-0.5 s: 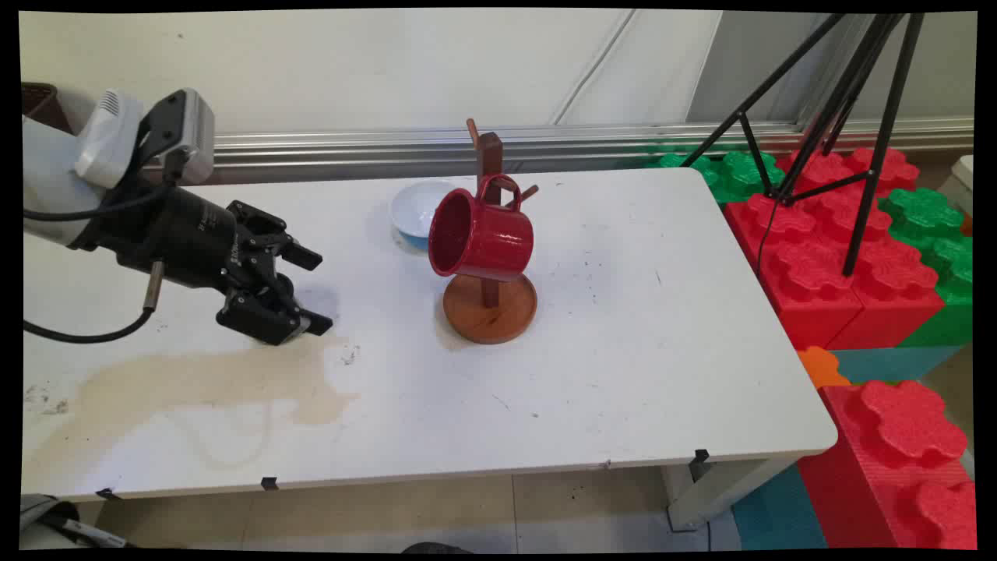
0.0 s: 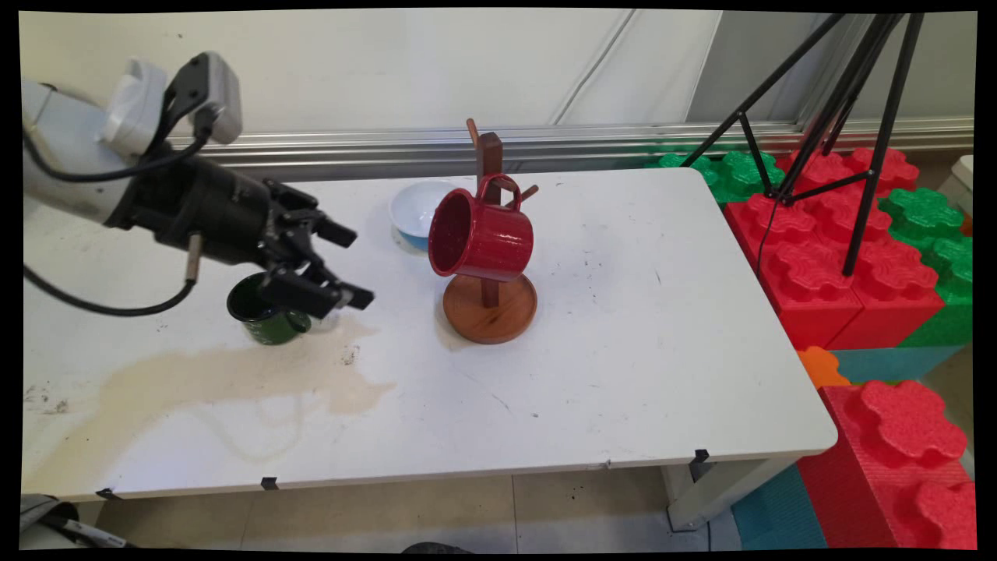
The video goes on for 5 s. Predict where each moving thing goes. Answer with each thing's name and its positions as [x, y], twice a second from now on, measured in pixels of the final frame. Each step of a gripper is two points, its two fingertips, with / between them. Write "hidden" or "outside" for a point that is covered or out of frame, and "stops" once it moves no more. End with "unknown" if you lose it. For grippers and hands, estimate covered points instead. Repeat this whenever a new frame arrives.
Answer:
red mug: [481, 235] [481, 235] [481, 235] [481, 235] [483, 235] [487, 235] [496, 237] [511, 248] [483, 272] [455, 293] [409, 268]
black robot gripper: [371, 299]/[354, 238] [419, 292]/[401, 237] [468, 284]/[448, 235] [506, 278]/[488, 231] [514, 270]/[500, 235] [509, 259]/[502, 246] [519, 264]/[513, 252] [530, 282]/[526, 270] [495, 310]/[493, 297] [459, 335]/[459, 321] [407, 310]/[409, 298]

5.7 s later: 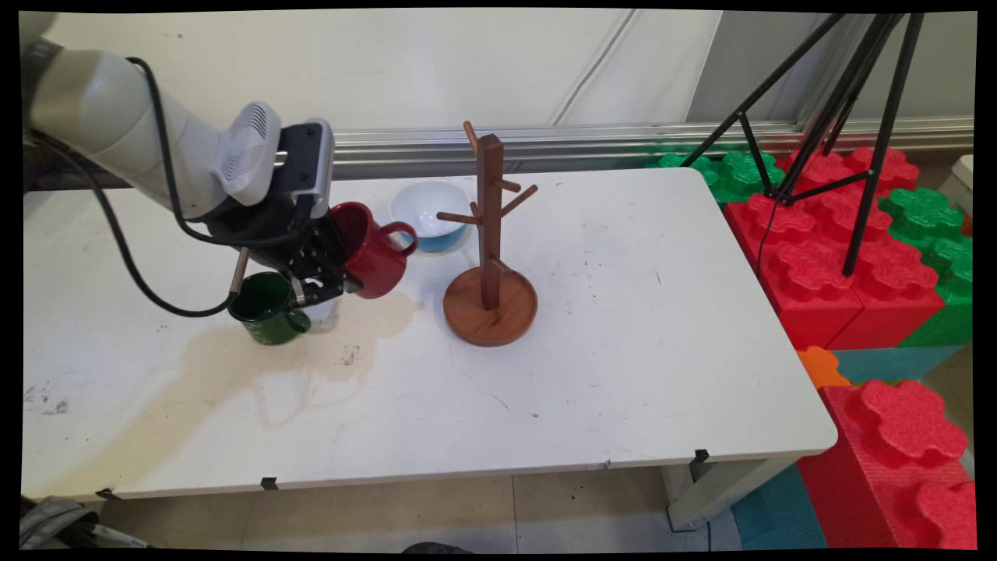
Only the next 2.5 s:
red mug: [363, 249] [368, 259] [372, 269] [375, 278] [374, 284] [369, 287]
black robot gripper: [358, 288]/[360, 276] [360, 294]/[362, 282] [362, 299]/[363, 288] [362, 304]/[364, 293] [360, 310]/[361, 299] [358, 319]/[360, 299]

